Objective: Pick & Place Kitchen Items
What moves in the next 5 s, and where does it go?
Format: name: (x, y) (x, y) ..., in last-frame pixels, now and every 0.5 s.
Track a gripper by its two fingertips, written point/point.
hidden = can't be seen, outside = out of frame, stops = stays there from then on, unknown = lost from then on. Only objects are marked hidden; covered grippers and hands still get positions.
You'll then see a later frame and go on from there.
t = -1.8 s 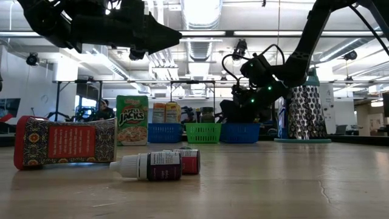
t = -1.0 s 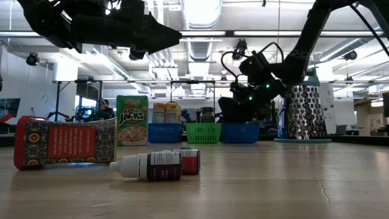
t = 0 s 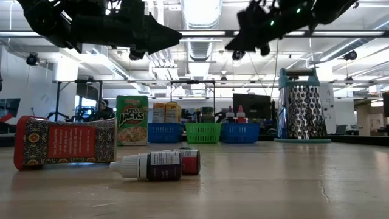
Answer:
robot's left gripper: (179, 41)/(181, 36) (178, 43)/(181, 36) (178, 45)/(181, 37) (180, 43)/(182, 29) (164, 8)/outside outside outside (164, 78)/(192, 71) (180, 93)/(211, 83) (182, 125)/(216, 117) (171, 136)/(205, 131)
robot's right gripper: (224, 50)/(226, 51) (226, 10)/(226, 10) outside (245, 18)/(245, 18) (258, 54)/(258, 54) (255, 74)/(255, 74) (281, 81)/(281, 81) (284, 71)/(284, 71) stops

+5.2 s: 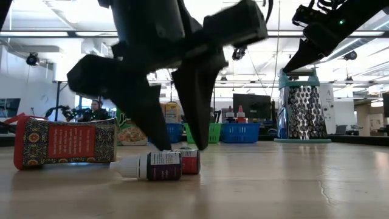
dark green dropper bottle: (184, 156) (184, 156) hidden hidden (202, 38) (219, 39) (201, 39) (191, 33) (191, 31) (193, 25) (193, 21)
robot's left gripper: (166, 150)/(199, 147) (166, 168)/(199, 165) (179, 164)/(193, 163) (194, 89)/(204, 89) (194, 45)/(202, 44) (222, 45)/(227, 41) (196, 49)/(200, 46) (186, 41)/(188, 39) (189, 40)/(190, 38) (191, 34)/(193, 32) (192, 32)/(194, 30)
robot's right gripper: (284, 72)/(284, 72) (284, 72)/(284, 72) (283, 72)/(283, 72) (280, 69)/(280, 69) (273, 75)/(273, 75) (256, 81)/(256, 81) (249, 73)/(249, 73) (230, 38)/(230, 39) (214, 10)/(212, 23) (199, 6)/(197, 22) (194, 5)/(193, 18)

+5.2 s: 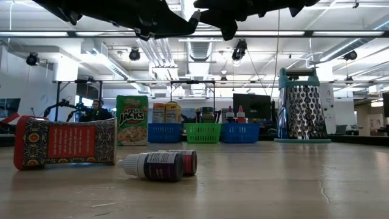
dark green dropper bottle: (193, 21) (193, 22) (193, 22) (210, 38) (230, 72) (235, 108) (233, 121) stops
robot's left gripper: (192, 32)/(194, 30) (192, 32)/(194, 30) (192, 32)/(194, 30) (190, 38)/(193, 35) (179, 43)/(188, 42) stops
robot's right gripper: (194, 6)/(193, 17) (193, 9)/(193, 20) (193, 13)/(193, 17) (201, 26)/(201, 28) (231, 70)/(232, 71) (230, 101)/(231, 101) (229, 116)/(231, 116) stops

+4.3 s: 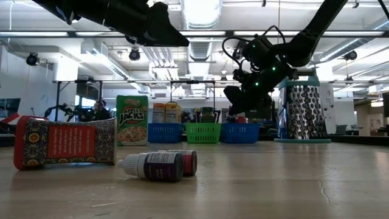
dark green dropper bottle: (232, 120) (232, 119) (233, 118) (235, 115) (235, 114) (236, 115) (238, 117) (237, 120) (236, 128) (234, 127) hidden
robot's right gripper: (229, 115)/(231, 115) (229, 115)/(231, 115) (229, 115)/(231, 115) (231, 110)/(233, 110) (232, 111)/(234, 111) (233, 111)/(234, 111) (236, 113)/(237, 113) (233, 117)/(235, 117) (233, 123)/(235, 123) stops

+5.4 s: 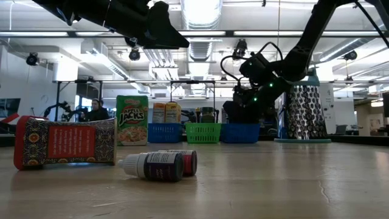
robot's left gripper: (178, 47)/(188, 45) (178, 47)/(188, 45) (178, 47)/(188, 45) (178, 47)/(188, 45) (179, 49)/(186, 48) (181, 60)/(181, 51) (184, 76)/(177, 72) (172, 113)/(161, 116) (172, 122)/(160, 130) (169, 117)/(156, 124) (169, 141)/(155, 152)
robot's right gripper: (231, 131)/(233, 131) (230, 130)/(234, 130) (229, 111)/(234, 112) (223, 74)/(223, 74) (245, 21)/(245, 21) (287, 5)/(287, 5) (286, 8)/(286, 8) stops

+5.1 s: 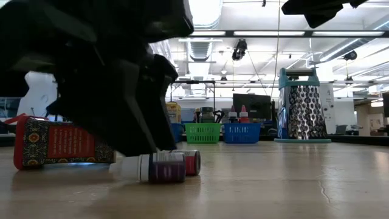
red dropper bottle: (171, 162) (171, 162) (171, 162) (171, 162) (168, 146) (161, 104) (153, 94) hidden hidden hidden hidden
robot's left gripper: (170, 150)/(155, 164) (164, 160)/(149, 173) (158, 162)/(145, 173) (157, 162)/(148, 172) (153, 160)/(148, 164) (138, 116)/(133, 118) (146, 88)/(139, 91) (165, 107)/(158, 109) (184, 102)/(177, 103) (202, 112)/(195, 114) (201, 111)/(194, 113)
robot's right gripper: (284, 11)/(284, 11) (285, 11)/(284, 11) (285, 11)/(284, 11) (285, 11)/(285, 11) (286, 13)/(285, 13) (285, 13)/(285, 13) (287, 39)/(287, 39) (277, 39)/(277, 39) (279, 45)/(279, 45) (283, 59)/(283, 59) (283, 58)/(283, 58)

